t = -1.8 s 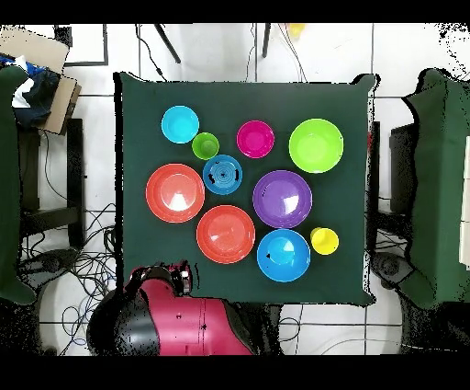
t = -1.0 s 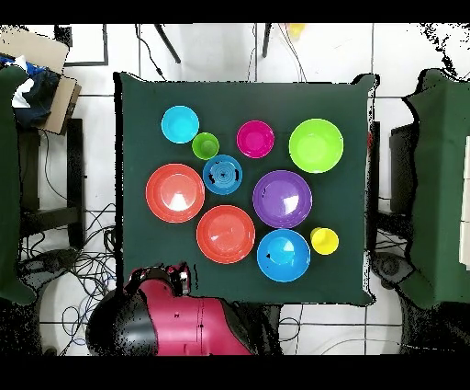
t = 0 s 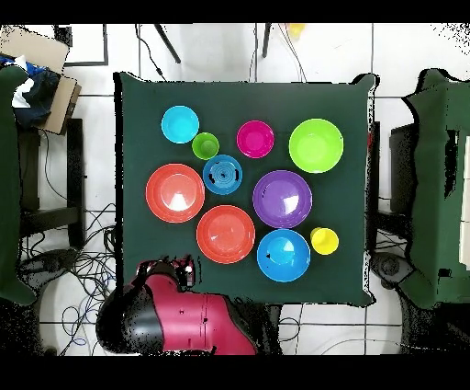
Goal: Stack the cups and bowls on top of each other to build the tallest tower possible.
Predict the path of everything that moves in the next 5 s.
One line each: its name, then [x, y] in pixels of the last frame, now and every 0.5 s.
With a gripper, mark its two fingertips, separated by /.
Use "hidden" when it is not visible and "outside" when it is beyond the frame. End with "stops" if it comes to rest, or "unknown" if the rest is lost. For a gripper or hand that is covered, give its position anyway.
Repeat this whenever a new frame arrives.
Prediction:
gripper: [170, 253]/[186, 252] [170, 250]/[186, 250] [177, 253]/[192, 253] [177, 256]/[192, 256] [181, 258]/[196, 258] [182, 254]/[196, 254] [186, 239]/[201, 239] [188, 226]/[202, 227] [184, 212]/[199, 213] [190, 205]/[204, 206] [194, 204]/[208, 205]

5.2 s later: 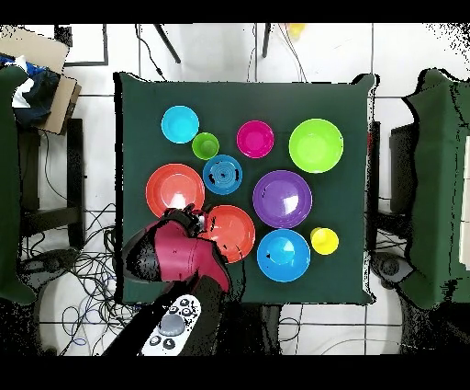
gripper: [194, 201]/[208, 203] [195, 190]/[210, 191] [195, 187]/[209, 189] [194, 187]/[209, 189] [194, 187]/[209, 189] [194, 187]/[209, 189] [196, 192]/[210, 195] [198, 189]/[212, 191] [202, 174]/[216, 177] [198, 155]/[213, 157] [195, 144]/[211, 146]

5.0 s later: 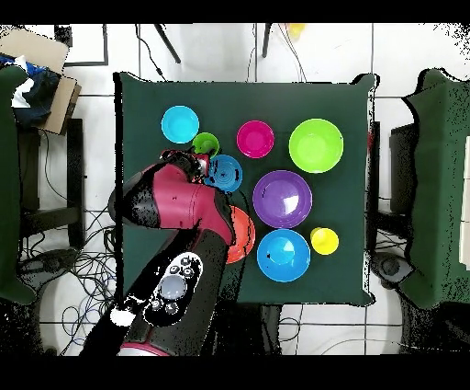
gripper: [195, 145]/[211, 147] [196, 141]/[211, 143] [197, 133]/[212, 134] [196, 126]/[211, 128] [198, 124]/[213, 125] [200, 123]/[215, 125] [201, 118]/[217, 120] [206, 118]/[221, 120] [217, 121]/[232, 124] [221, 123]/[236, 126] [220, 123]/[235, 126]

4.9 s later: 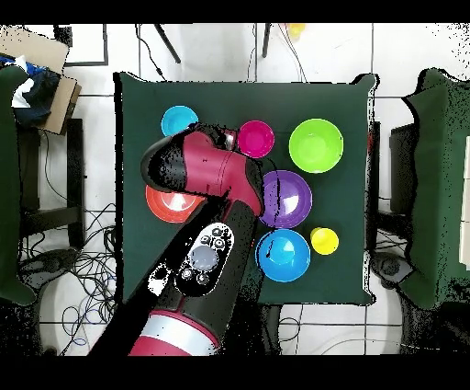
gripper: [221, 122]/[236, 126] [218, 124]/[233, 128] [219, 124]/[234, 127] [218, 129]/[232, 132] [213, 133]/[227, 136] [210, 133]/[224, 137] [210, 133]/[223, 137] [211, 133]/[225, 137] [213, 135]/[226, 139] [212, 138]/[225, 141] [208, 136]/[221, 140]

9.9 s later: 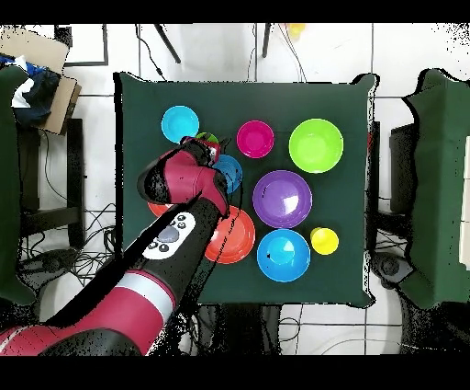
gripper: [210, 131]/[223, 134] [210, 130]/[223, 134] [209, 129]/[223, 133] [208, 126]/[222, 129] [212, 126]/[221, 128] [216, 125]/[216, 125] [216, 125]/[216, 125] [216, 126]/[216, 126] [212, 125]/[221, 128] stops

